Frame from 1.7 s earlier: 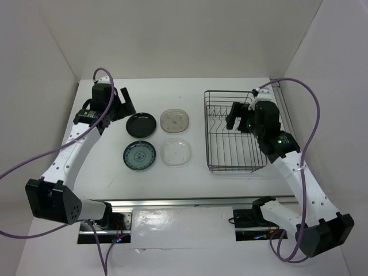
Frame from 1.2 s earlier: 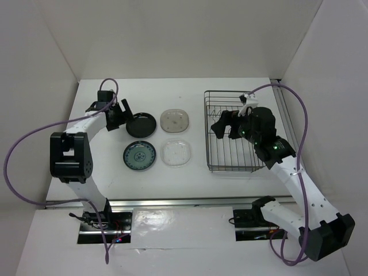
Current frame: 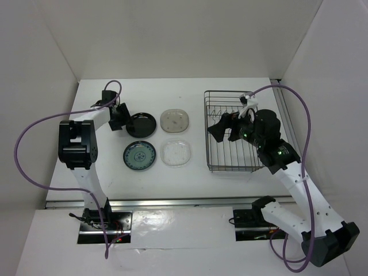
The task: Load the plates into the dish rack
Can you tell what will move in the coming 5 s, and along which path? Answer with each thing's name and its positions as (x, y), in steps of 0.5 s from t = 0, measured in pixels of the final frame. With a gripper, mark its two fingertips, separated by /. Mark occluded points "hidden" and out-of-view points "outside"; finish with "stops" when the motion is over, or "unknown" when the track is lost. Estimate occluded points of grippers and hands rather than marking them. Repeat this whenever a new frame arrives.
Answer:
black round plate: (141, 125) (140, 124) (140, 122) (139, 120) (140, 120) (143, 121) (139, 119) (147, 111) (163, 112) (167, 114) (169, 116)
robot's left gripper: (122, 129)/(132, 124) (125, 127)/(131, 124) (125, 125)/(126, 125) (125, 125)/(127, 125) (126, 127)/(132, 125) (129, 126)/(132, 124) (126, 119)/(127, 119) (131, 110)/(132, 110) (148, 105)/(149, 105) (151, 106)/(151, 106) (155, 108)/(155, 109)
robot's right gripper: (208, 128)/(225, 123) (210, 128)/(226, 123) (209, 129)/(226, 124) (209, 129)/(226, 124) (209, 129)/(226, 124) (209, 129)/(226, 124) (208, 129)/(225, 124) (200, 127)/(216, 121) (186, 125)/(197, 117) (182, 123)/(191, 114) (177, 124)/(185, 116)

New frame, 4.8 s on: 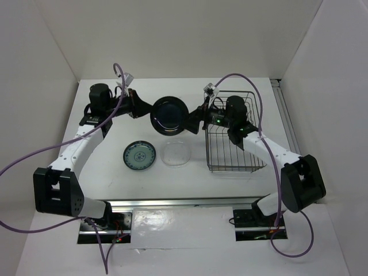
black round plate: (170, 116) (187, 107) (218, 93) (228, 103) (228, 106) (227, 106) (219, 113) (216, 117) stops
smoky beige translucent plate: hidden hidden (174, 121) (174, 121) (174, 121) (174, 121) (174, 121) (174, 121) (174, 121) (174, 121) (170, 112)
robot's left gripper: (154, 107)/(155, 108) (155, 109)/(156, 109) (137, 106)/(152, 104) (136, 111)/(151, 108) (136, 111)/(151, 108) (137, 111)/(152, 108) (138, 111)/(153, 107) (145, 122)/(159, 119) (151, 128)/(165, 125) (157, 124)/(169, 122) (166, 122)/(166, 122)
robot's right gripper: (179, 124)/(187, 115) (181, 115)/(181, 115) (225, 96)/(226, 96) (236, 107)/(238, 107) (234, 109)/(235, 109) (234, 107)/(235, 107) (225, 110)/(230, 111) (218, 109)/(237, 111) (212, 106)/(233, 108) (209, 109)/(229, 110) (207, 108)/(228, 109)

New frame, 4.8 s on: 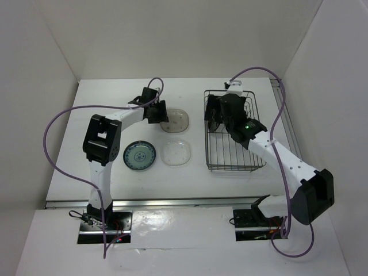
smoky beige translucent plate: (174, 121) (165, 102) (163, 97) (168, 100) (172, 103) (188, 100) (221, 99) (235, 106) (232, 108) (228, 111) (223, 116)
robot's left gripper: (160, 122)/(169, 121) (161, 118)/(161, 118) (145, 90)/(145, 90) (152, 99)/(152, 99) (157, 100)/(157, 100) (152, 103)/(164, 101) (146, 104)/(161, 102) (146, 105)/(161, 104) (146, 105)/(161, 104) (146, 105)/(161, 104) (144, 109)/(159, 106)
robot's right gripper: (208, 110)/(229, 111) (201, 111)/(221, 111) (189, 112)/(202, 105) (184, 109)/(195, 104) (181, 103)/(190, 99) (187, 98)/(189, 98) (247, 90)/(249, 90) (243, 102)/(246, 103) (239, 105)/(241, 105) (235, 105)/(241, 106) (229, 101)/(248, 104)

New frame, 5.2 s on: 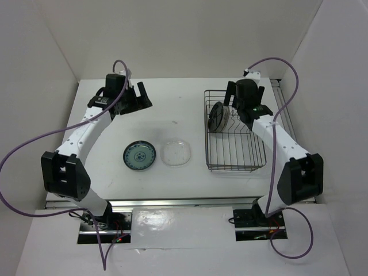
blue patterned plate: (139, 155) (139, 155) (139, 155) (139, 155) (139, 154) (144, 145) (153, 139) (160, 134) (171, 126) (223, 96) (246, 98)
robot's left gripper: (134, 109)/(151, 104) (112, 163)/(126, 150) (114, 166)/(127, 153) (120, 163)/(131, 151) (123, 161)/(130, 153) (122, 154)/(122, 154) (133, 135)/(133, 135) (145, 132)/(145, 132) (144, 133)/(146, 133) (134, 139)/(147, 135) (133, 141)/(146, 136)
robot's right gripper: (230, 98)/(250, 101) (216, 110)/(235, 111) (207, 115)/(225, 114) (205, 114)/(223, 113) (205, 114)/(223, 113) (205, 113)/(223, 113) (185, 125)/(197, 118) (165, 143)/(177, 134) (168, 135)/(169, 134) (236, 99)/(238, 99) (247, 105)/(249, 105)

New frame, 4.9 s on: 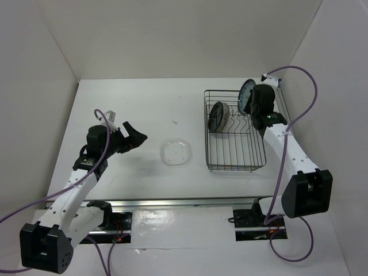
blue patterned plate: (247, 97) (237, 103) (235, 106) (229, 117) stops
clear glass plate: (175, 152) (175, 152) (175, 152) (175, 152) (175, 152) (175, 152) (179, 153) (176, 138) (176, 135) (177, 136) (179, 131)
robot's left gripper: (133, 141)/(146, 136) (132, 141)/(145, 136) (132, 141)/(145, 135) (133, 141)/(146, 136) (148, 150)/(160, 146) (156, 151)/(169, 148) (166, 148)/(166, 148) (161, 124)/(161, 124) (162, 130)/(162, 130) (162, 129)/(162, 129) (156, 129)/(164, 129)
robot's right gripper: (250, 103)/(252, 104) (240, 108)/(242, 109) (239, 112)/(241, 112) (232, 110)/(244, 113) (233, 100)/(253, 106) (227, 99)/(247, 104) (224, 100)/(244, 103) (188, 128)/(201, 122) (179, 135)/(193, 128) (179, 134)/(193, 127) (184, 130)/(185, 130)

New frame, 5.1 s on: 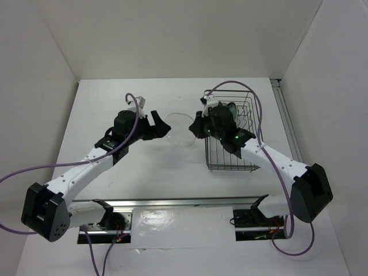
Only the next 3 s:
clear glass plate: (180, 129) (261, 90) (251, 102) (247, 109) (243, 115) (240, 118) (240, 118)
robot's left gripper: (154, 129)/(170, 127) (144, 126)/(162, 124) (144, 132)/(162, 131) (145, 133)/(162, 133) (145, 133)/(163, 133) (143, 133)/(161, 133) (126, 129)/(146, 129)
robot's right gripper: (191, 127)/(192, 126) (270, 93)/(272, 94) (260, 103)/(261, 104) (256, 108)/(257, 109) (249, 110)/(263, 114) (247, 98)/(267, 105) (249, 120)/(272, 126)

